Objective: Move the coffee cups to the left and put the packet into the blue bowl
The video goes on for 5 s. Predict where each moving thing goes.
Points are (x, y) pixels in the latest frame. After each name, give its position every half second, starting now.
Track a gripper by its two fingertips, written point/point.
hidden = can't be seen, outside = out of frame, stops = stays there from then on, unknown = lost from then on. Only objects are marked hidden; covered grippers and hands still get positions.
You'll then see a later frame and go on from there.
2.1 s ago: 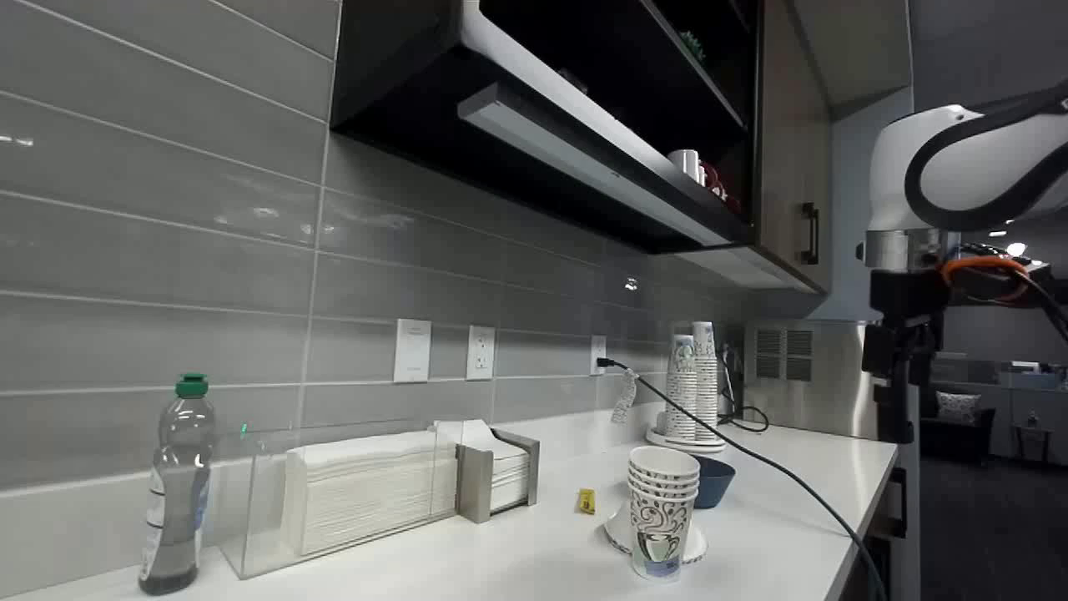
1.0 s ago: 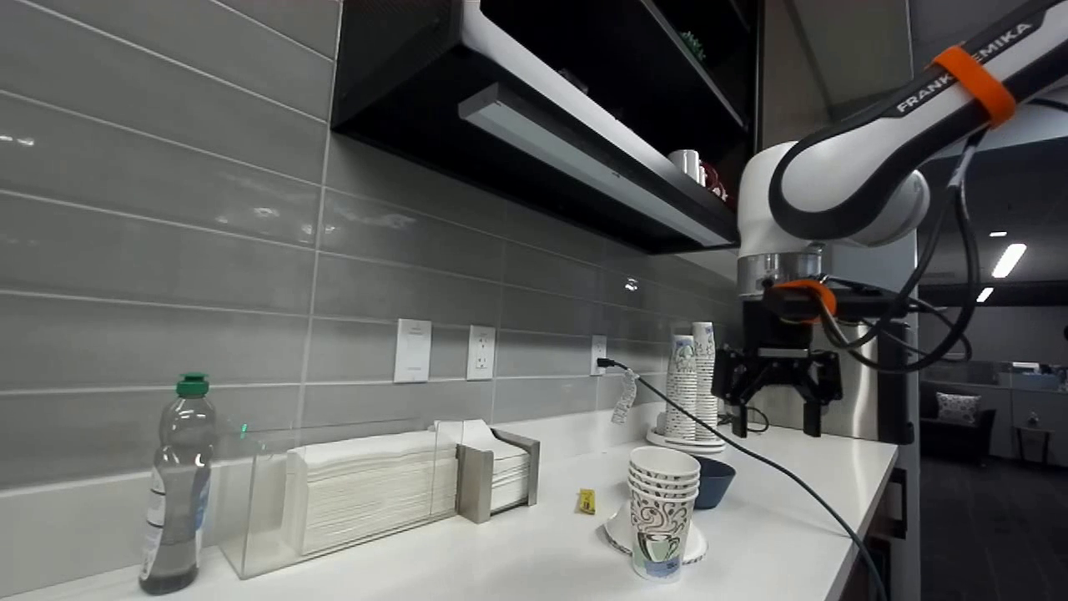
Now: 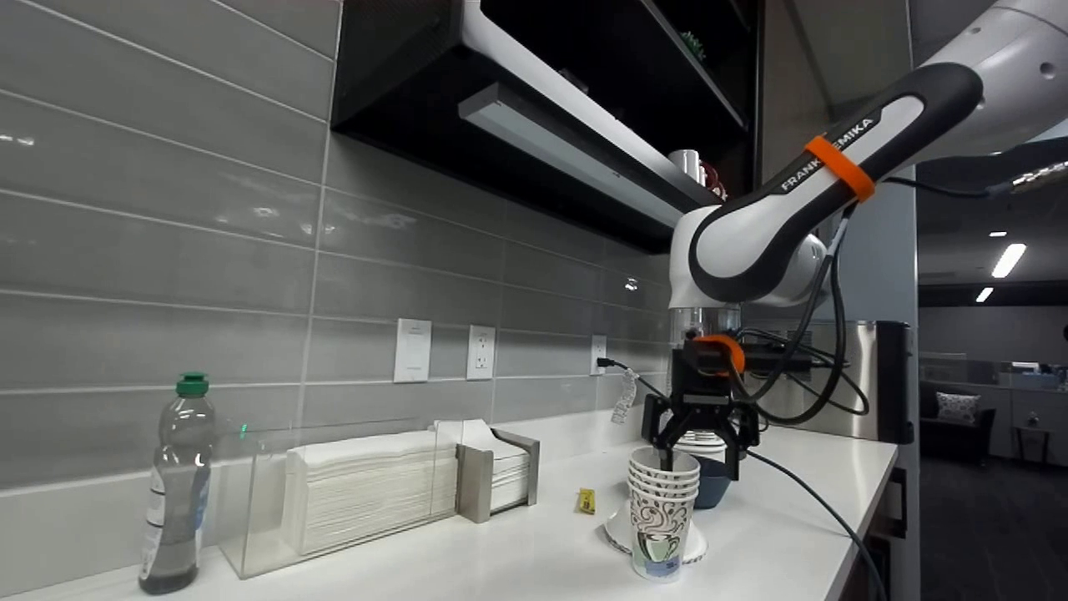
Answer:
stack of patterned paper coffee cups: (662, 511) (662, 511) (657, 496) (635, 486) (584, 487) (567, 487) (525, 517) (515, 527) stops
gripper: (729, 477)/(669, 477) (702, 504)/(674, 504) (692, 499)/(688, 499) (652, 463)/(648, 463) (614, 474)/(609, 475) (600, 479)/(595, 478) (559, 515)/(554, 514) (557, 513)/(531, 510) (581, 464)/(520, 455) (640, 401)/(581, 399) (651, 444)/(597, 440)

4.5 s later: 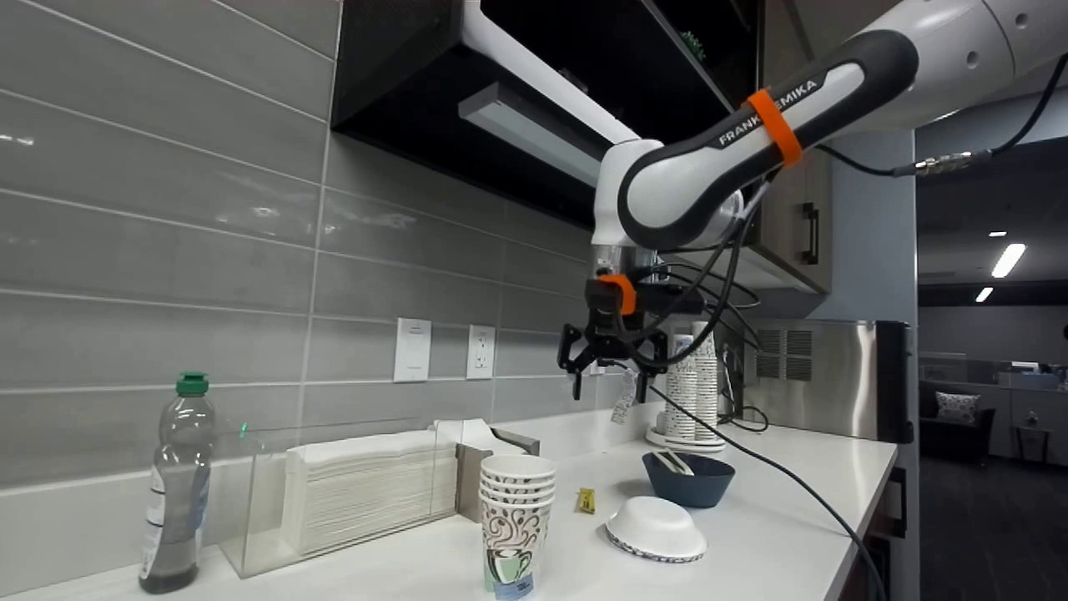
small yellow packet: (586, 501) (586, 501) (586, 501) (586, 501) (586, 501) (586, 501) (588, 502) (587, 490) (601, 452) (619, 434) hidden
gripper: (637, 400)/(578, 398) (652, 444)/(598, 441) (655, 456)/(603, 455) (623, 482)/(575, 480) (610, 492)/(574, 491) (610, 500)/(573, 498) (598, 509)/(586, 508) (587, 496)/(587, 496) (592, 456)/(592, 456) (654, 434)/(653, 434) (689, 452)/(688, 452)

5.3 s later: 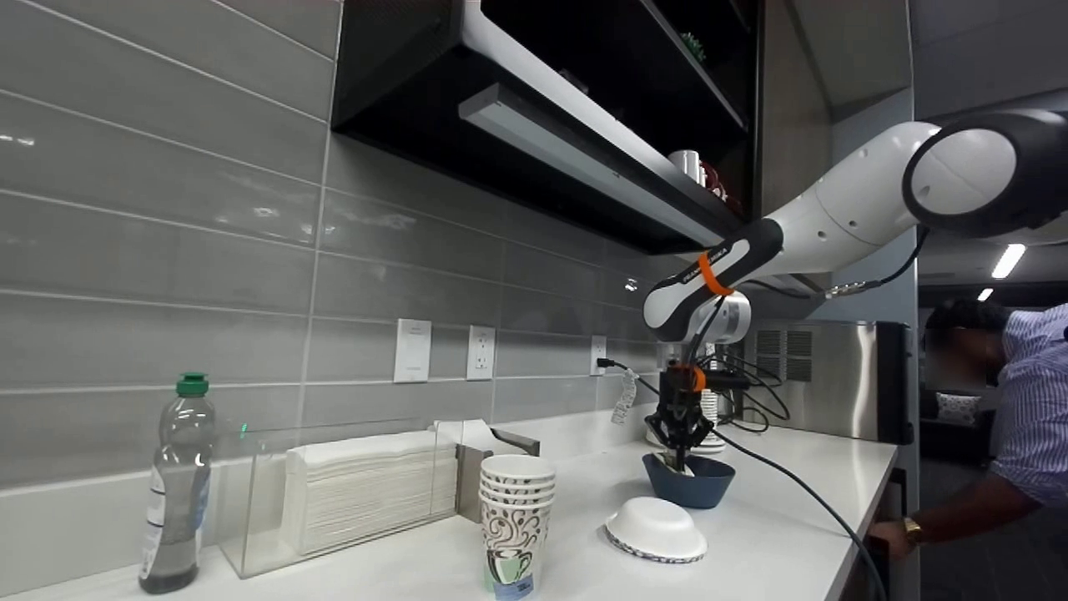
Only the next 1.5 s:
gripper: (680, 468)/(679, 468) (684, 466)/(676, 466) (683, 445)/(652, 445) (695, 419)/(655, 415)

